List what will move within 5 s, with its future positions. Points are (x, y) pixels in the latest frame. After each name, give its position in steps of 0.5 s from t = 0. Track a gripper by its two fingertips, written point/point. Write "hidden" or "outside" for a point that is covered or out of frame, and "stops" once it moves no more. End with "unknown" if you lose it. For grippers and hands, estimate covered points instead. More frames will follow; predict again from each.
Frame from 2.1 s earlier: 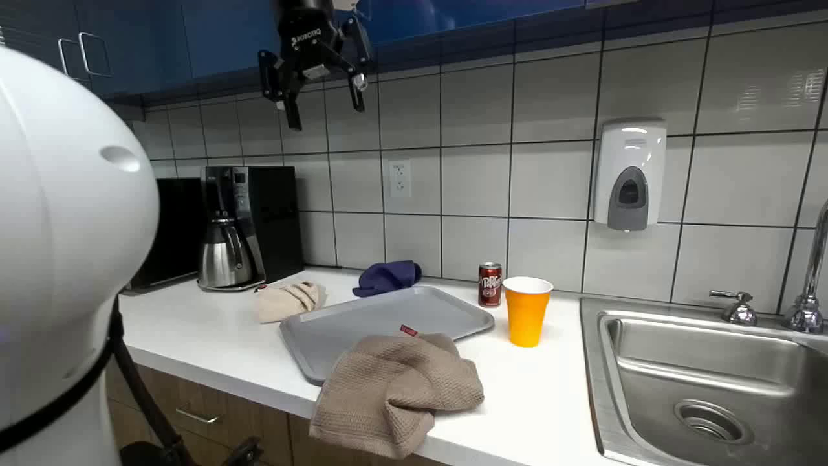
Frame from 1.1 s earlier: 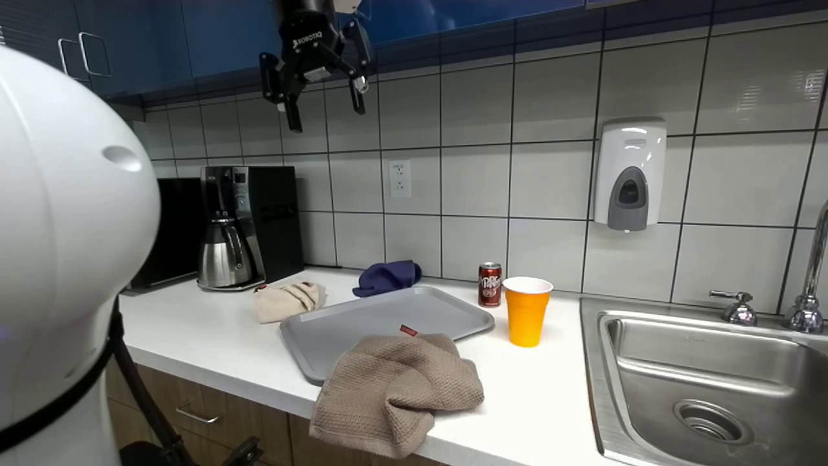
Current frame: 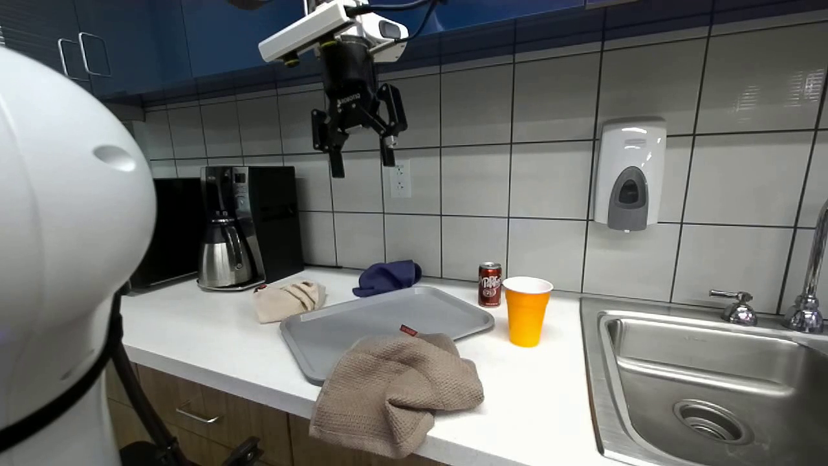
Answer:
gripper: (391, 167)/(342, 177) (389, 199)/(348, 206) (392, 237)/(358, 236) (405, 268)/(377, 260) (414, 304)/(390, 288) (430, 336)/(407, 314) (435, 350)/(412, 327) (436, 350)/(413, 326) (436, 350)/(413, 326) (436, 347)/(413, 324) (428, 359)/(405, 335)

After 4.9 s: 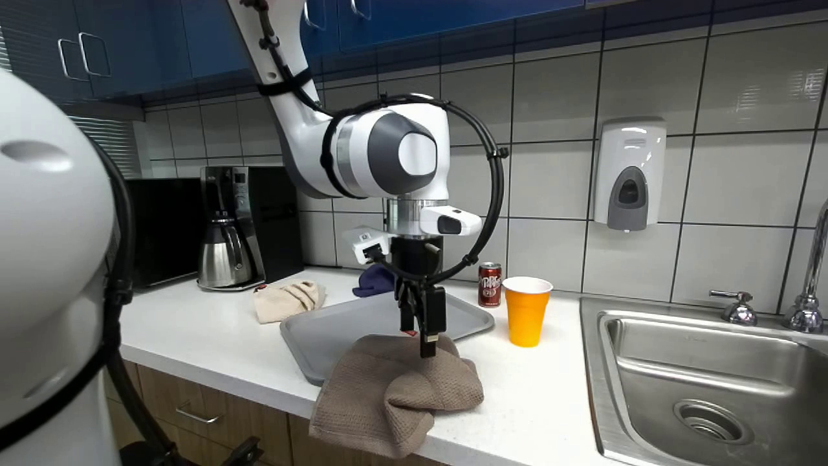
brown towel: (395, 391) (395, 395) (395, 399) (395, 402) (397, 405) (399, 402) (402, 384) (402, 347) (402, 320) (404, 303) (412, 300)
gripper: (429, 356)/(407, 332) (424, 382)/(402, 356) (432, 397)/(411, 370) (427, 398)/(413, 380) (423, 392)/(421, 390) (425, 388)/(423, 386) (431, 354)/(430, 352) (428, 315)/(427, 314) (423, 287)/(421, 286) (425, 272)/(423, 271) (433, 274)/(431, 273)

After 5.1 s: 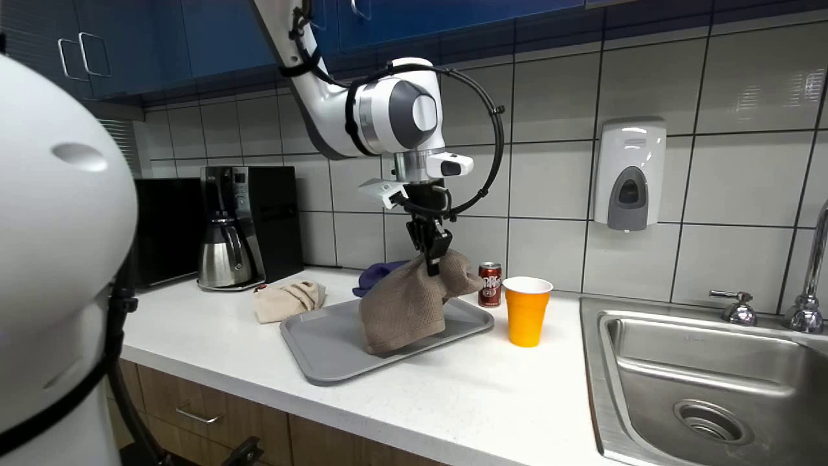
brown towel: (413, 300) (412, 308) (414, 313) (418, 317) stops
gripper: (434, 275)/(432, 274) (432, 283)/(431, 282) (434, 291)/(433, 290) (438, 297)/(436, 296) (439, 304)/(434, 302) (436, 299)/(418, 292) (428, 290)/(403, 283) (425, 290)/(398, 283) (425, 290)/(398, 283) (423, 291)/(396, 284) (418, 281)/(393, 275)

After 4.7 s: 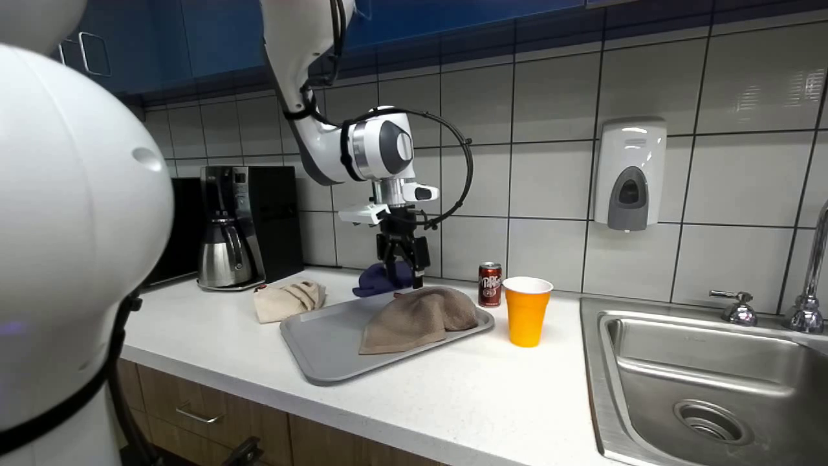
gripper: (418, 288)/(393, 281) (418, 277)/(393, 271) (410, 273)/(386, 267) (404, 277)/(381, 268) (402, 278)/(380, 269) (398, 276)/(377, 266) (390, 271)/(370, 262) (384, 276)/(364, 266) (384, 281)/(363, 272) (389, 282)/(368, 274) (390, 282)/(370, 275)

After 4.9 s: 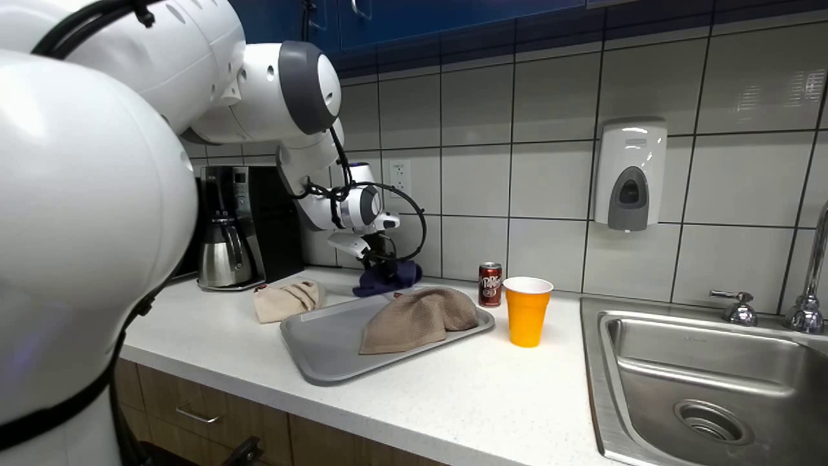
gripper: (390, 282)/(369, 274) (386, 283)/(377, 279) (383, 281)/(381, 281) (389, 278)/(387, 277) (385, 269)/(383, 268) (387, 266)/(385, 266) (393, 260)/(391, 259) (390, 255)/(388, 255) (384, 255)/(382, 254) (381, 258)/(379, 258) (380, 266)/(377, 266)

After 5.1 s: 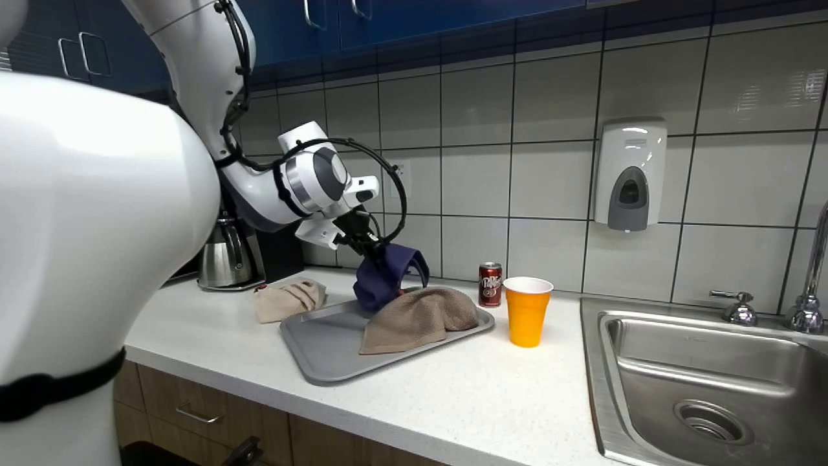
navy blue towel: (388, 276) (392, 288) (395, 293) stops
gripper: (381, 267)/(379, 266) (386, 282)/(384, 281) (391, 292)/(388, 292) (401, 294)/(386, 292) (404, 278)/(376, 277) (390, 266)/(360, 267) (367, 267)/(336, 268) (350, 268)/(316, 270) (346, 270)/(309, 273) (354, 272)/(318, 278) (348, 271)/(314, 278)

